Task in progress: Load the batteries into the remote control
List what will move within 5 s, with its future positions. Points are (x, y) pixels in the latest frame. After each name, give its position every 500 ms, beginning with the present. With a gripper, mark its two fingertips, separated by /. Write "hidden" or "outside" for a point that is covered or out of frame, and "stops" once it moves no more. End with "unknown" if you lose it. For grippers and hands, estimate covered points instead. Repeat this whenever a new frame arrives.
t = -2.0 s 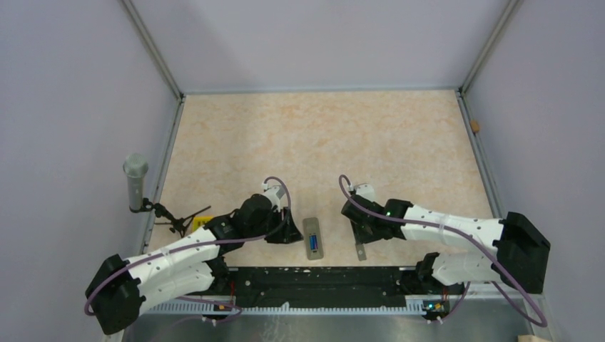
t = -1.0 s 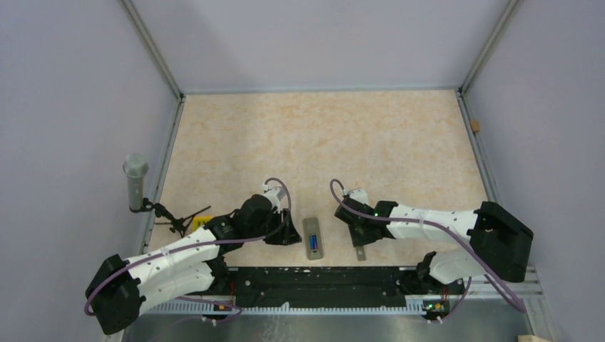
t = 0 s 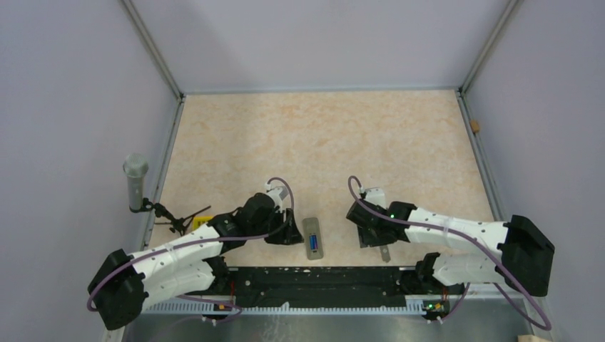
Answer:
small grey battery cover: (385, 252) (385, 252) (381, 253) (367, 254) (367, 254) (366, 255) (365, 257) (365, 257) (364, 257) stops
robot's right gripper: (364, 241)/(377, 239) (373, 248)/(393, 248) (371, 249)/(388, 250) (352, 245)/(361, 246) (352, 246)/(366, 245) (362, 257)/(378, 254) (362, 259)/(375, 255) (363, 258)/(373, 255) (362, 258)/(373, 255) (362, 251)/(362, 251) (359, 245)/(365, 243)

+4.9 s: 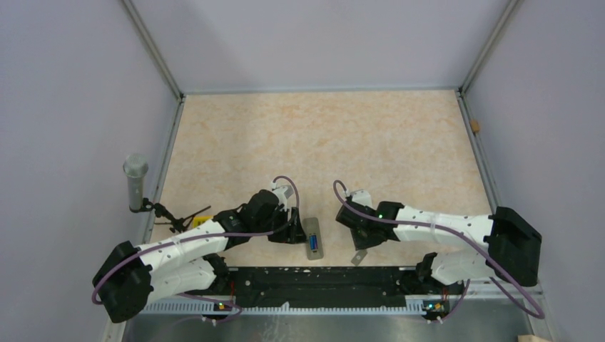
small grey battery cover: (359, 257) (359, 257) (359, 257) (357, 255) (347, 245) (337, 237) (327, 230) (323, 230) (325, 239) (326, 246) (327, 250)
robot's left gripper: (293, 238)/(307, 240) (293, 238)/(308, 240) (294, 239)/(308, 240) (294, 239)/(308, 240) (300, 235)/(314, 236) (312, 235)/(322, 235) (320, 233)/(322, 233) (323, 234)/(323, 234) (321, 244)/(321, 244) (322, 251)/(322, 251) (323, 255)/(323, 255)
robot's right gripper: (358, 244)/(364, 243) (361, 246)/(367, 244) (362, 249)/(366, 247) (364, 248)/(364, 248) (358, 240)/(358, 240) (338, 225)/(338, 225) (331, 223)/(331, 223) (326, 224)/(336, 221) (325, 231)/(332, 224) (320, 236)/(323, 231) (324, 240)/(327, 234)

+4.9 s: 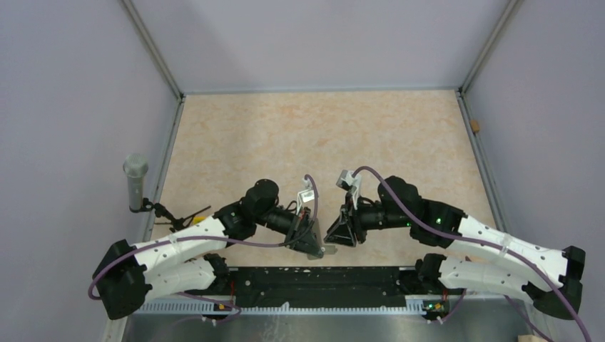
small grey battery cover: (327, 249) (327, 253) (327, 255) (324, 242) (318, 230) (315, 227) (315, 227) (315, 227) (315, 227) (315, 229) (316, 232)
robot's left gripper: (323, 254)/(323, 254) (323, 257)/(323, 257) (323, 256)/(323, 260) (323, 242)/(327, 249) (312, 228)/(319, 226) (311, 228)/(315, 225) (311, 227)/(313, 224) (312, 226)/(313, 224) (312, 225)/(312, 225) (312, 226)/(312, 226) (311, 231)/(311, 231)
robot's right gripper: (324, 238)/(326, 232) (326, 252)/(327, 246) (326, 252)/(326, 252) (330, 247)/(330, 246) (321, 233)/(322, 233) (317, 227)/(317, 227) (322, 226)/(322, 225) (317, 228)/(317, 228) (315, 229)/(315, 228) (316, 234)/(318, 224) (325, 246)/(330, 226)

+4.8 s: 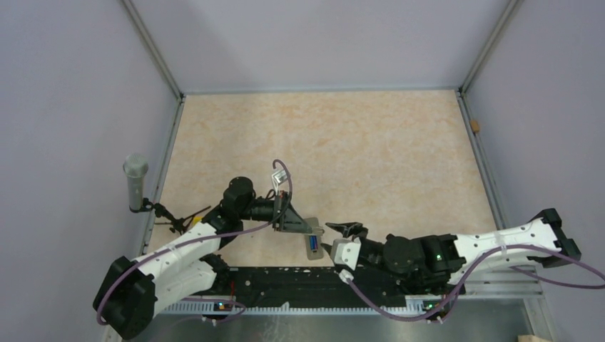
small grey battery cover: (316, 231) (316, 236) (317, 240) (317, 240) (317, 239) (322, 239) (327, 239) (328, 238) (327, 239) (324, 242) (322, 246)
robot's left gripper: (312, 229)/(312, 229) (310, 234)/(310, 234) (309, 235)/(309, 235) (309, 236)/(309, 236) (309, 235)/(309, 235) (308, 228)/(314, 228) (309, 214)/(321, 213) (311, 216)/(323, 215) (308, 219)/(320, 217) (302, 217)/(315, 216) (300, 219)/(314, 218)
robot's right gripper: (321, 242)/(325, 225) (324, 240)/(329, 220) (315, 248)/(317, 227) (313, 244)/(315, 231) (315, 239)/(316, 232) (321, 240)/(322, 233) (334, 244)/(336, 238) (333, 243)/(335, 237) (332, 245)/(335, 239) (330, 246)/(332, 241) (328, 250)/(331, 245)

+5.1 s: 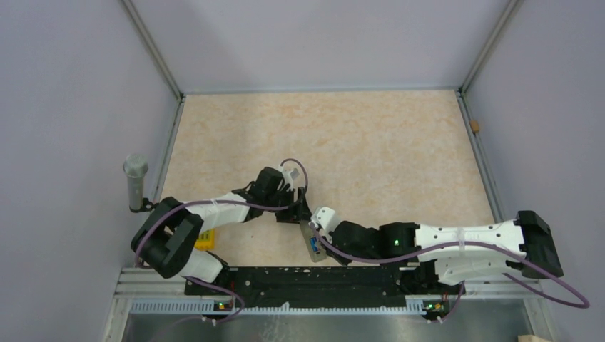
grey remote control: (313, 240) (313, 242) (315, 248) (315, 248) (314, 248) (314, 249) stops
robot's left gripper: (301, 221)/(314, 220) (302, 224)/(315, 223) (302, 232)/(314, 232) (299, 232)/(312, 232) (299, 229)/(313, 230) (304, 231)/(316, 231) (303, 236)/(314, 236) stops

